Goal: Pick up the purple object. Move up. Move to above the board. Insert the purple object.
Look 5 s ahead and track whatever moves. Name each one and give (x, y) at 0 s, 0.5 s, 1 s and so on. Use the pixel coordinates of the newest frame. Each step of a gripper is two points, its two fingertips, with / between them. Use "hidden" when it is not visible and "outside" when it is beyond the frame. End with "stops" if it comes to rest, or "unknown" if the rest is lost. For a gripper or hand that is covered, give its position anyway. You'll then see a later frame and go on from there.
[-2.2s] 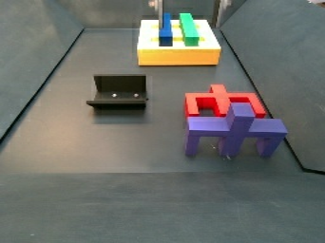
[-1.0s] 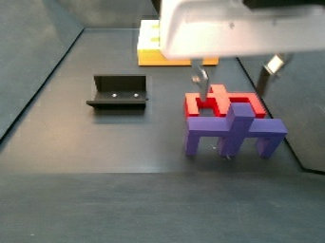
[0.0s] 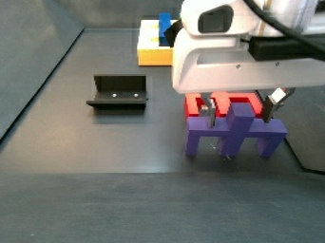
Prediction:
purple three-legged block: (236, 130) (236, 129) (238, 129) (238, 125) (237, 121) (259, 63) (257, 17) hidden hidden hidden hidden
gripper: (210, 121)/(261, 118) (224, 119)/(247, 118) (225, 119)/(249, 118) (224, 115)/(247, 114) (226, 108)/(249, 107) (243, 57)/(272, 56) outside outside outside outside outside

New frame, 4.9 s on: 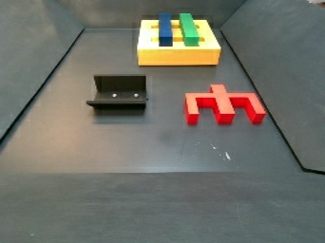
purple three-legged block: hidden hidden (174, 3) (174, 4) (176, 5) (177, 6) (178, 7) (176, 9) (176, 10) stops
gripper: outside outside outside outside outside outside outside outside outside stops

